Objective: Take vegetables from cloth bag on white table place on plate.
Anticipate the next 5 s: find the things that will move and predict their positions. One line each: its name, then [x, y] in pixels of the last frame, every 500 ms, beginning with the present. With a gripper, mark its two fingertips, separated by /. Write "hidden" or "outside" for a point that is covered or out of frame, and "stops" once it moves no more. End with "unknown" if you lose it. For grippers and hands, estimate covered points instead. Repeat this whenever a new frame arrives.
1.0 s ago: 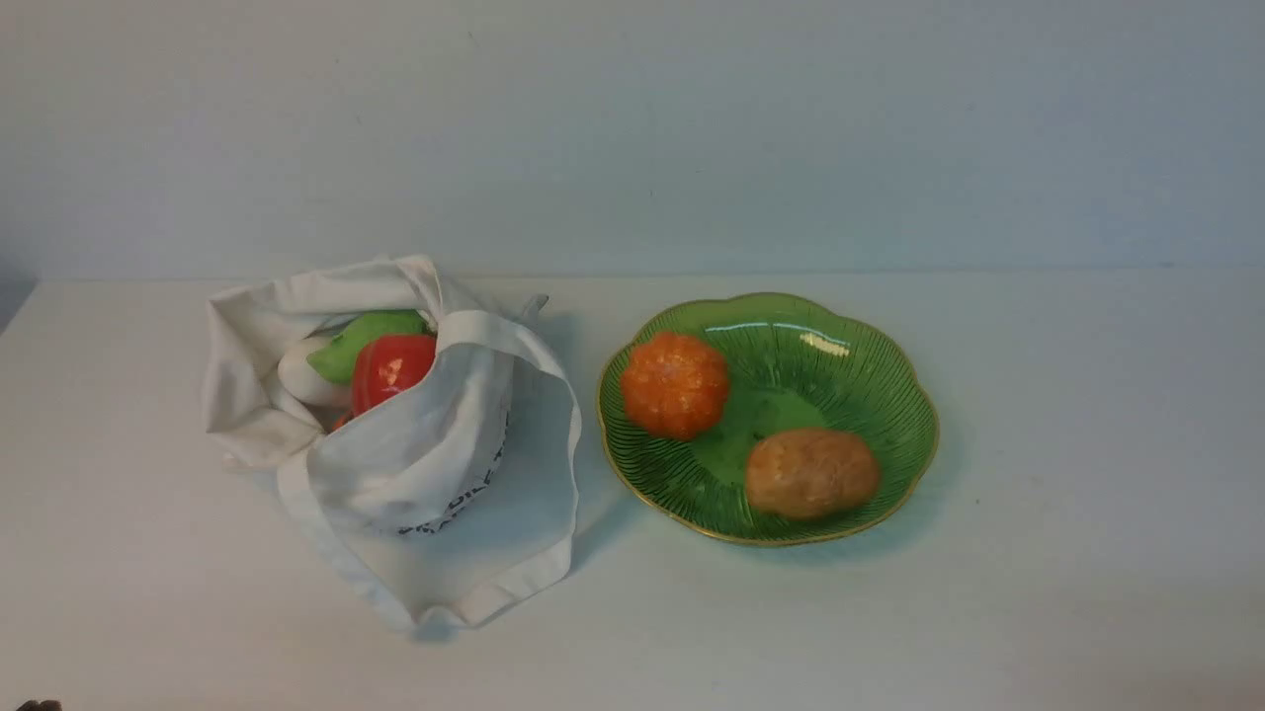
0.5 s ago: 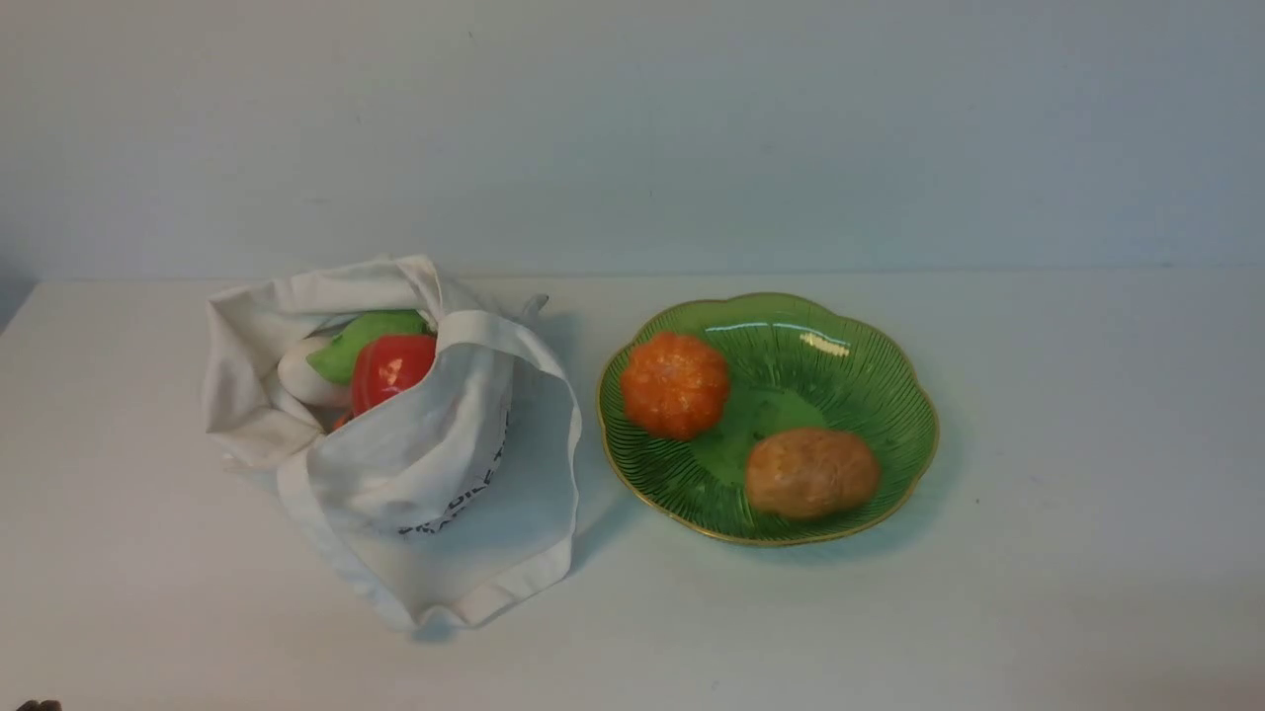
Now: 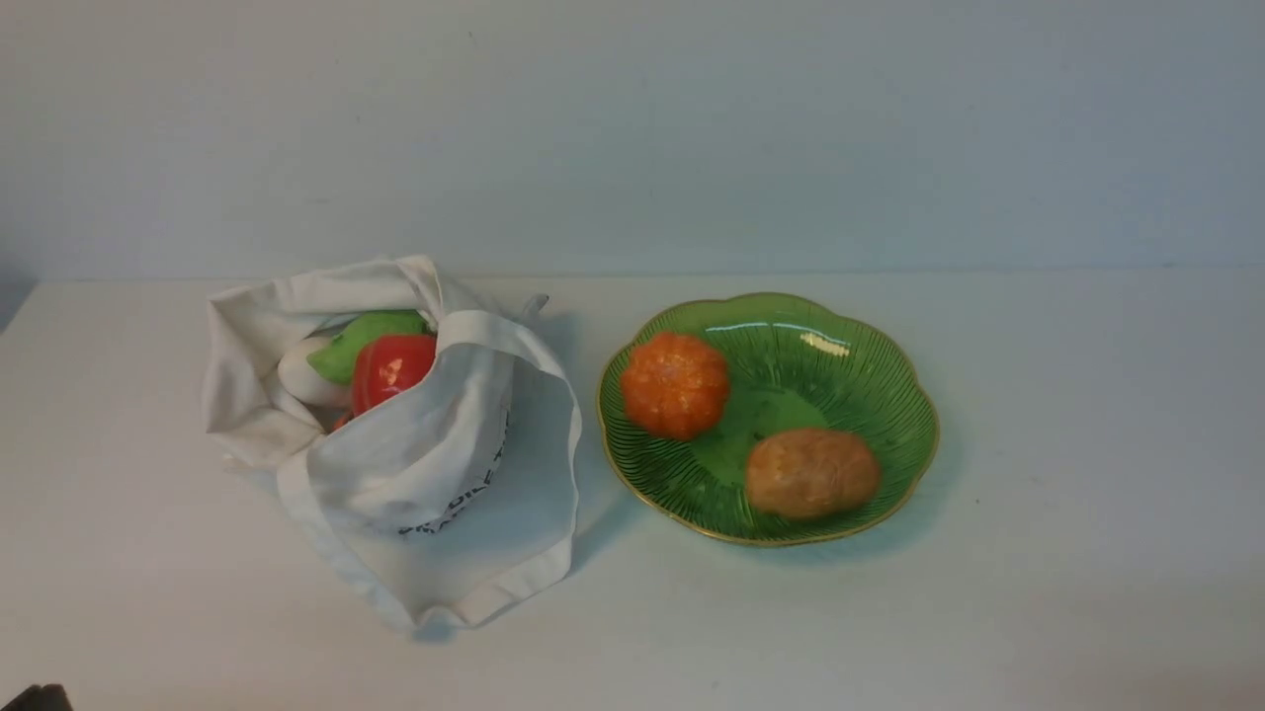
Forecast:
light green gourd: [379, 346] [379, 346] [379, 346] [379, 346] [379, 345] [379, 341] [377, 339] [338, 306] [486, 241] [795, 363] [763, 401]
red bell pepper: [399, 381] [399, 381] [399, 381] [399, 381] [399, 380] [401, 381] [421, 399] stops
robot's left gripper: outside outside [119, 422]/[119, 422] [275, 372]/[281, 374] [290, 345]/[347, 361] [324, 358]/[348, 366] [323, 360]/[345, 362] [258, 305]/[282, 306] [383, 261]/[409, 268] [712, 378]/[734, 390] [719, 416]/[740, 428]

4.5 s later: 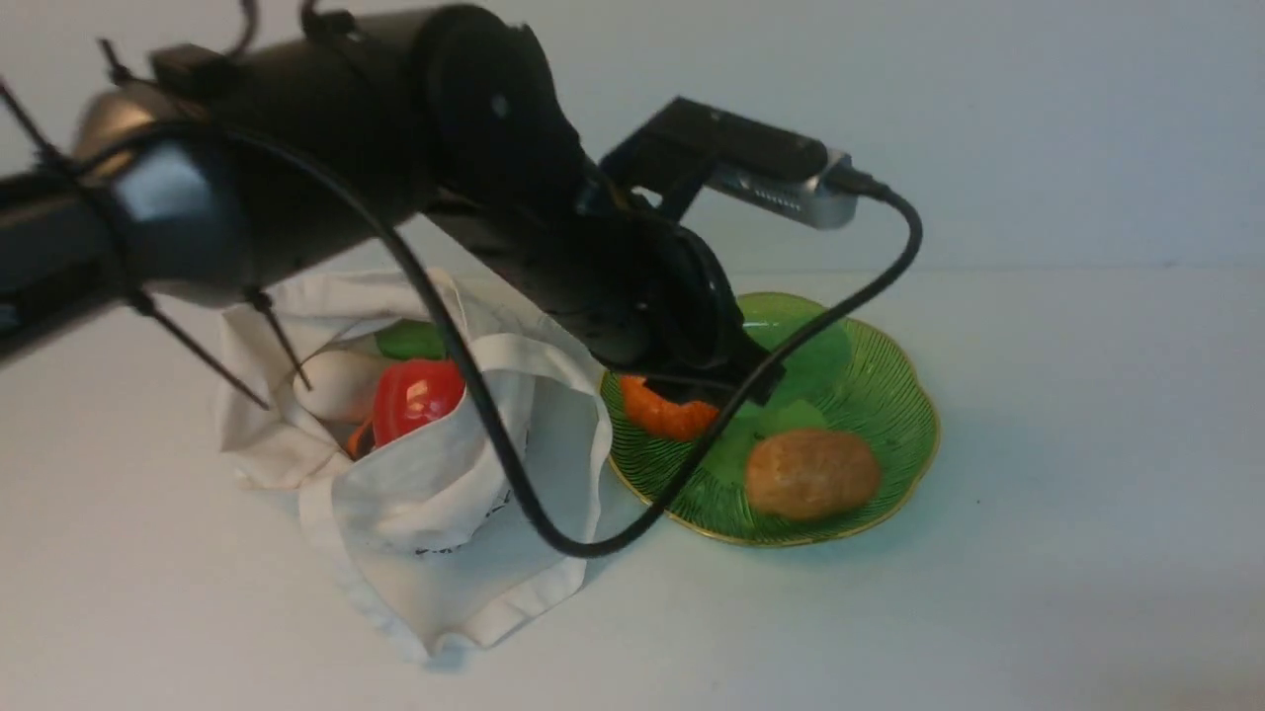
light green gourd: [795, 363] [763, 401] [732, 439] stops
robot's left gripper: [712, 378]/[734, 390] [719, 416]/[740, 428] [635, 349]/[684, 381] [350, 13]/[350, 13] [223, 351]/[223, 351] [155, 384]/[155, 384] [30, 597]/[30, 597] outside stops

